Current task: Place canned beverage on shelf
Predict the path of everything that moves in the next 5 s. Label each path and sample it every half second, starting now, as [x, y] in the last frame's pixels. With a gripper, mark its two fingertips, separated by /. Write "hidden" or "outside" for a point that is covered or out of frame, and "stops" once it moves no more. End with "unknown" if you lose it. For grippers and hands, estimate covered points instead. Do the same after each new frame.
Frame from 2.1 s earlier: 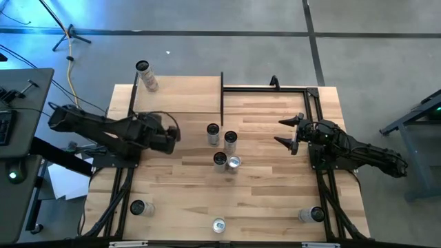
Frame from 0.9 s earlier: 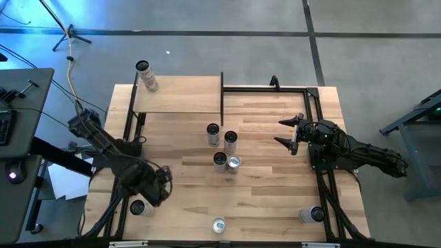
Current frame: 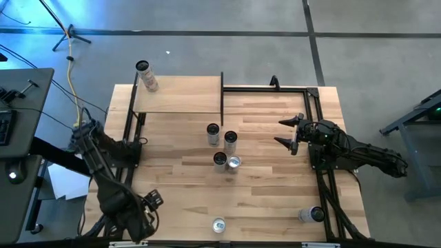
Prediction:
robot's left gripper: [132, 222]/[149, 210] [131, 215]/[148, 205] [131, 212]/[147, 202] [137, 208]/[147, 203] [141, 206]/[150, 200] [154, 189]/[163, 185] [162, 160]/[171, 159] [154, 140]/[164, 139] [151, 136]/[161, 135] [150, 135]/[160, 134] [149, 133]/[161, 131]

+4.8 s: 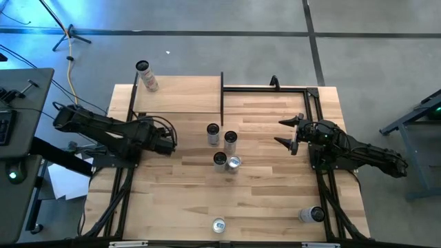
robot's left gripper: [150, 134]/[161, 133] [150, 136]/[161, 134] [150, 135]/[162, 132] [150, 132]/[162, 129] [152, 134]/[164, 131] [153, 135]/[164, 131] [152, 136]/[164, 132] [154, 135]/[163, 132] [156, 136]/[164, 134] [157, 140]/[166, 139] [157, 132]/[165, 132]

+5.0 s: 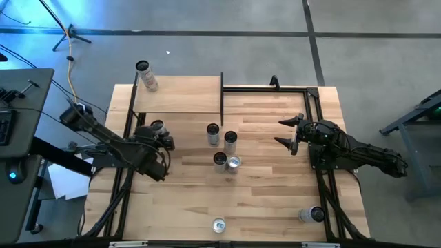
tall white can with black lid: [162, 132] [165, 125] [161, 110] [153, 104] [146, 97] [143, 95] stops
robot's left gripper: [157, 132]/[165, 132] [161, 122]/[169, 124] [155, 106]/[163, 108] [143, 95]/[153, 96] [138, 94]/[148, 93] [137, 93]/[146, 92] [136, 92]/[145, 91] [137, 91]/[146, 89] [136, 90]/[145, 89] [136, 91]/[146, 89] [135, 94]/[151, 90]

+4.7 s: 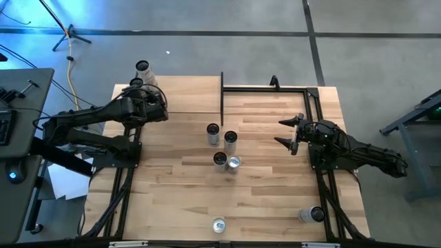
robot's left gripper: [135, 92]/[148, 89] [137, 96]/[153, 93] [141, 110]/[157, 107] [163, 143]/[177, 142] [185, 151]/[197, 155] [194, 145]/[208, 151] [204, 134]/[219, 139] [203, 127]/[218, 131] [208, 124]/[222, 128] [208, 124]/[221, 127] [208, 127]/[217, 129]

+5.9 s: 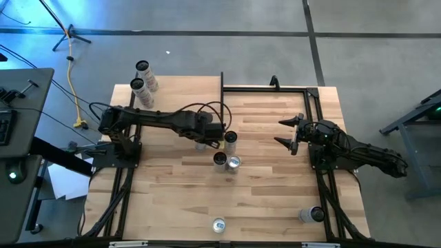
robot's left gripper: [200, 132]/[209, 136] [198, 136]/[207, 141] [190, 144]/[200, 148] [187, 145]/[197, 149] [186, 147]/[196, 148] [184, 146]/[194, 147] [184, 141]/[194, 142] [191, 133]/[201, 132] [195, 127]/[205, 126] [201, 124]/[209, 127] [207, 126]/[214, 131]

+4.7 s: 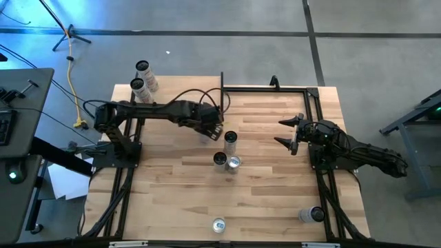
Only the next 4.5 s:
robot's left gripper: [204, 124]/[212, 129] [208, 126]/[213, 133] [207, 124]/[213, 132] [204, 123]/[214, 133] [197, 122]/[212, 131] [188, 127]/[206, 127] [191, 135]/[209, 129] [193, 136]/[210, 128] [195, 134]/[208, 129] [194, 133]/[203, 132]

